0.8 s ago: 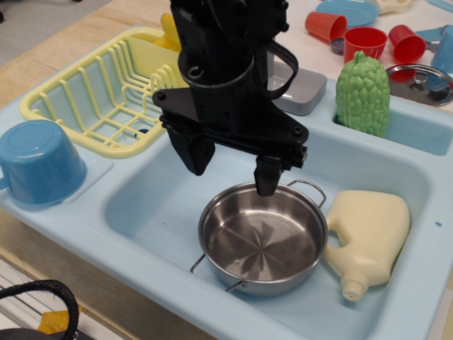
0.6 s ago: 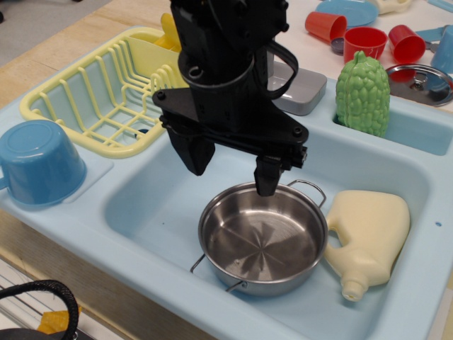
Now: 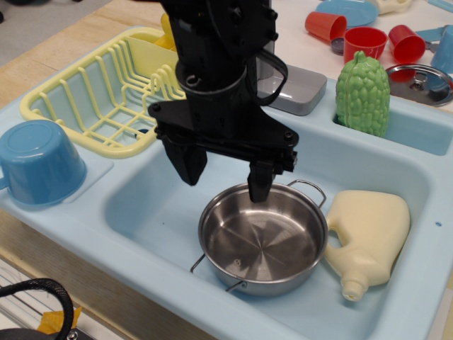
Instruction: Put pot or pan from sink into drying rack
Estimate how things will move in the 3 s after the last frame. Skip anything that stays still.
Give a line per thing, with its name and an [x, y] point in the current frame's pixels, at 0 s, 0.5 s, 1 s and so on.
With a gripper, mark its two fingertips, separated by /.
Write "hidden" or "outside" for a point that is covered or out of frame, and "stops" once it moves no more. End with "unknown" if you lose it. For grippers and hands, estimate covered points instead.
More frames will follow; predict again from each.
silver two-handled pot: [262, 238] [262, 238] [262, 236] [257, 213] [252, 191] [238, 160] [183, 98]
black robot gripper: [192, 184]/[258, 201] [187, 196]/[248, 205] [195, 211]/[248, 217] [190, 197]/[228, 202] [185, 183]/[208, 186] [170, 161]/[182, 162] [115, 107]/[127, 106]

